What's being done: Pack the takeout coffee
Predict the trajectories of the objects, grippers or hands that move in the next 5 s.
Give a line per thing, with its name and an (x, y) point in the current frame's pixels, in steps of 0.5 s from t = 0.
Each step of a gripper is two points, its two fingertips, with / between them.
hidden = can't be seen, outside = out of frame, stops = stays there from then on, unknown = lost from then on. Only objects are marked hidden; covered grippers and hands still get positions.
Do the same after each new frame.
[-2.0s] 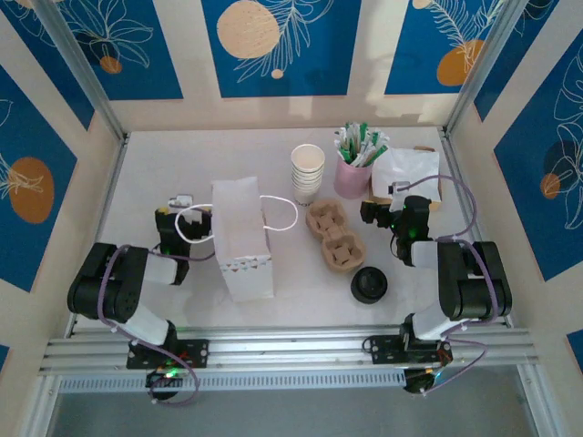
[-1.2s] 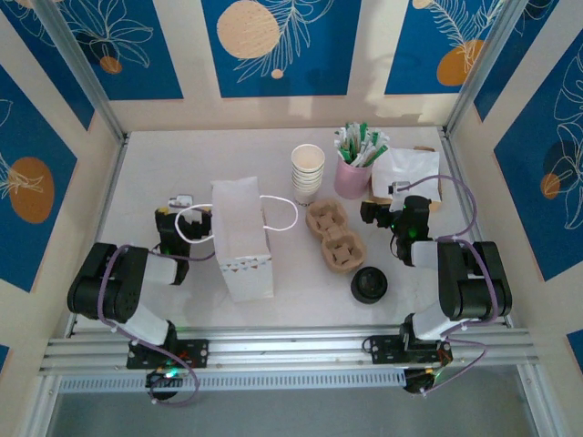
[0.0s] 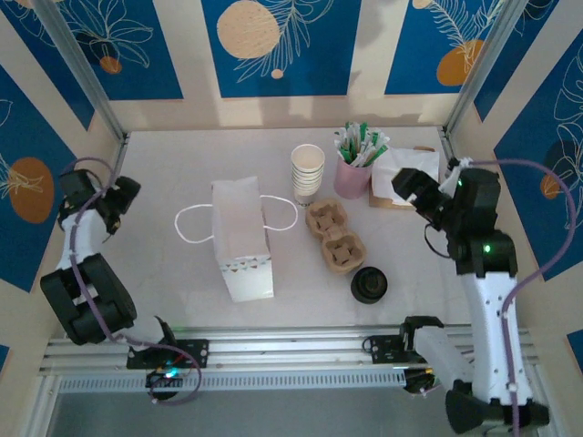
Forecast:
black paper cup: (307, 167) (307, 167) (307, 167) (307, 167) (307, 167) (307, 167) (307, 167) (305, 167) (308, 155) (317, 140) (328, 160)
robot's left gripper: (120, 217)/(136, 190) (139, 187)/(154, 166) (166, 192)/(184, 185) (178, 189)/(198, 189) (182, 190)/(201, 190) (184, 191)/(202, 192) (186, 192)/(203, 193) (187, 192)/(204, 192) (188, 192)/(205, 193) (188, 192)/(205, 193) (172, 198)/(191, 194)
robot's right gripper: (399, 176)/(419, 192) (343, 169)/(367, 178) (322, 155)/(339, 162) (311, 155)/(325, 162) (317, 158)/(328, 163) (318, 159)/(326, 163) (319, 161)/(325, 164) (323, 162)/(324, 162) (328, 150)/(329, 151) (337, 130)/(338, 130) (364, 163)/(365, 163)

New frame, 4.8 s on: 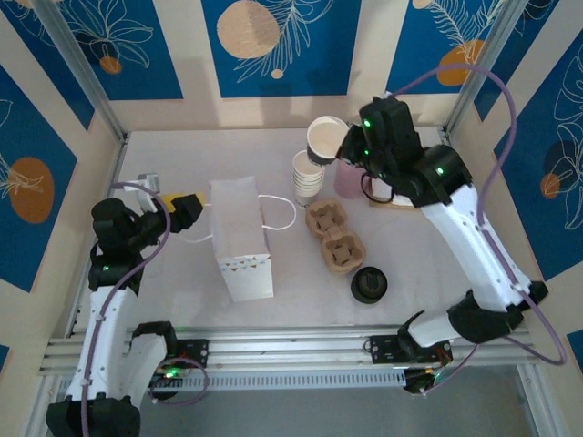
black paper cup: (326, 141) (330, 189) (331, 230) (320, 240) (308, 250) (302, 259) (302, 264) (302, 269) stops
robot's left gripper: (184, 195)/(202, 194) (164, 219)/(182, 211) (172, 260)/(183, 249) (179, 273)/(189, 261) (185, 277)/(194, 265) stops
robot's right gripper: (351, 139)/(352, 139) (370, 189)/(371, 189) (350, 225)/(351, 225) (334, 237)/(335, 237) (326, 242)/(327, 242) (319, 245)/(320, 245) (316, 250)/(317, 250) (318, 258)/(322, 258) (316, 258)/(331, 257) (332, 247)/(359, 248) (356, 256)/(385, 265)

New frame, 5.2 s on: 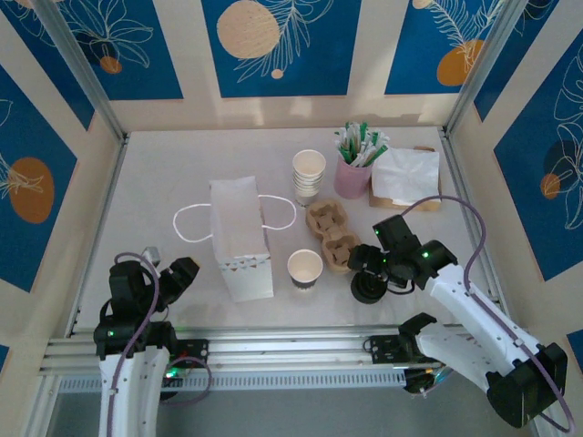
black plastic lid: (369, 283) (369, 283) (369, 283) (369, 283) (369, 283) (369, 283) (367, 280) (364, 274) (358, 272) (352, 263) (320, 254)
robot's right gripper: (355, 263)/(385, 273) (360, 269)/(390, 281) (361, 274)/(389, 286) (360, 278)/(388, 289) (359, 278)/(386, 290) (361, 279)/(384, 288) (363, 277)/(385, 286) (350, 268)/(372, 272) (353, 270)/(376, 275) (342, 260)/(366, 263) (314, 260)/(339, 260)

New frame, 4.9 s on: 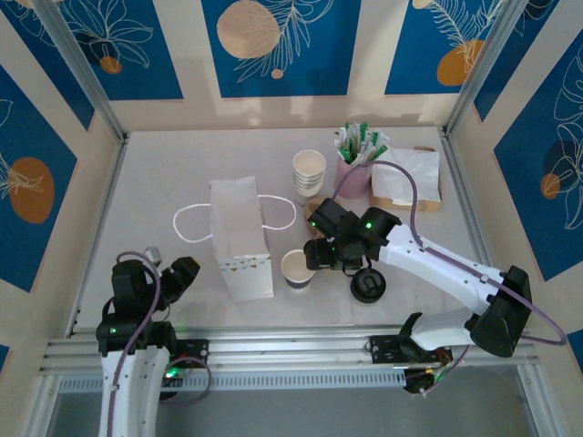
black plastic lid: (320, 254) (320, 254) (320, 253) (321, 253) (321, 252) (316, 255) (308, 260) (300, 265) (297, 269) (296, 270) (294, 273)
robot's right gripper: (315, 262)/(338, 261) (324, 249)/(352, 256) (311, 248)/(341, 255) (311, 246)/(340, 253) (311, 247)/(336, 253) (313, 245)/(336, 251) (298, 256)/(323, 255) (292, 264)/(317, 258) (291, 267)/(316, 259) (290, 269)/(315, 261) (288, 271)/(313, 262)

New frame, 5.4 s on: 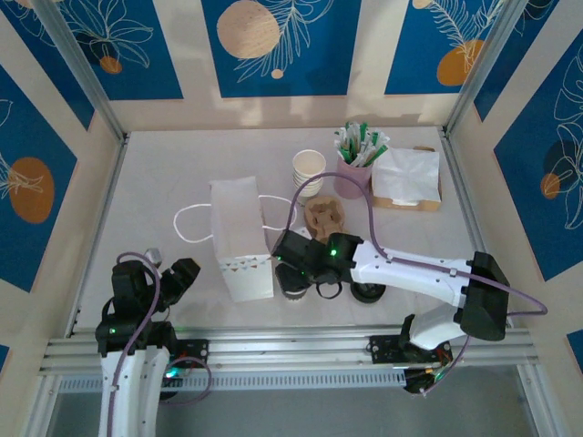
black paper cup: (293, 280) (300, 280) (302, 280) (302, 280) (302, 280) (302, 280) (302, 280) (302, 280) (309, 277) (318, 272) (360, 244)
black plastic lid: (292, 276) (301, 275) (302, 275) (302, 275) (302, 275) (302, 275) (302, 275) (302, 275) (311, 271) (321, 266) (363, 237)
robot's right gripper: (287, 276)/(312, 266) (297, 274)/(322, 264) (298, 270)/(324, 262) (291, 275)/(316, 266) (290, 278)/(316, 268) (292, 278)/(317, 269) (293, 278)/(317, 270) (294, 277)/(317, 272) (293, 275)/(316, 271) (315, 261)/(339, 260) (361, 233)/(386, 236)

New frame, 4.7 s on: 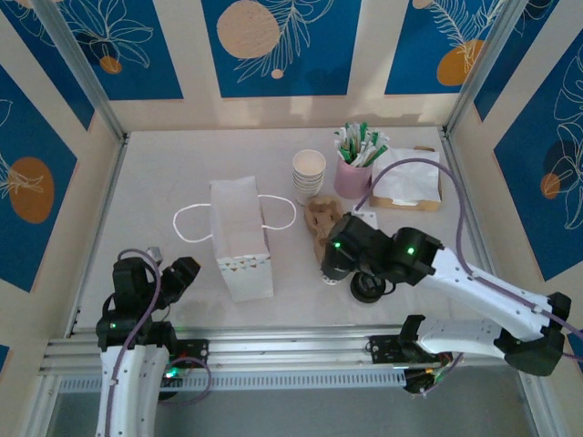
black paper cup: (336, 261) (376, 232) (390, 238) stops
black plastic lid: (339, 255) (379, 226) (393, 232) stops
white paper bag: (241, 239) (241, 239) (245, 239) (257, 241) stops
robot's left gripper: (190, 276)/(199, 264) (200, 269)/(209, 257) (219, 274)/(229, 263) (237, 286)/(249, 277) (221, 285)/(234, 276) (194, 274)/(203, 265) (208, 273)/(215, 263) (209, 273)/(216, 262) (207, 278)/(215, 267) (204, 279)/(214, 268) (207, 268)/(216, 257)
robot's right gripper: (333, 251)/(357, 251) (373, 220)/(397, 224) (386, 223)/(409, 229) (387, 228)/(411, 235) (383, 228)/(415, 238) (369, 213)/(399, 218) (328, 227)/(346, 223) (324, 229)/(339, 226) (324, 230)/(337, 227) (325, 229)/(336, 226) (328, 222)/(340, 220)

